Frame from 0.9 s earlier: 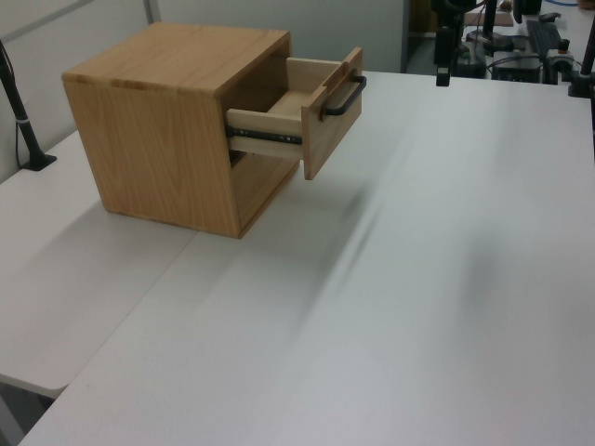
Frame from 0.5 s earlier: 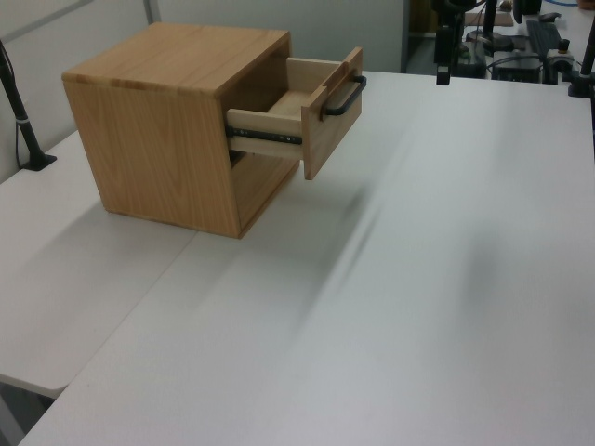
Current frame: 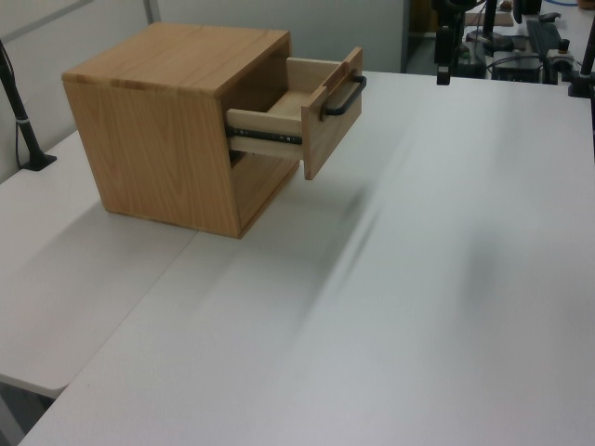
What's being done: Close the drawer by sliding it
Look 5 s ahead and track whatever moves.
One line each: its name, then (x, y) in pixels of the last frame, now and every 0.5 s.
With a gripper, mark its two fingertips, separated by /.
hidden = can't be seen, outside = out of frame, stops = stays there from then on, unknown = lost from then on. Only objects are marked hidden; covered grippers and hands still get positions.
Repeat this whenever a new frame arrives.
wooden drawer with black handle: (296, 113) (296, 113) (296, 113) (296, 113) (291, 113) (277, 110) (249, 106) (230, 104) stops
gripper: (451, 66)/(443, 84) (447, 80)/(445, 83) (426, 98)/(425, 99) (392, 108)/(391, 108) (364, 115)/(363, 116) (337, 113)/(337, 113) (299, 104)/(298, 104) (275, 101)/(275, 102) (276, 101)/(275, 102) (307, 115)/(307, 116) (376, 108)/(375, 109)

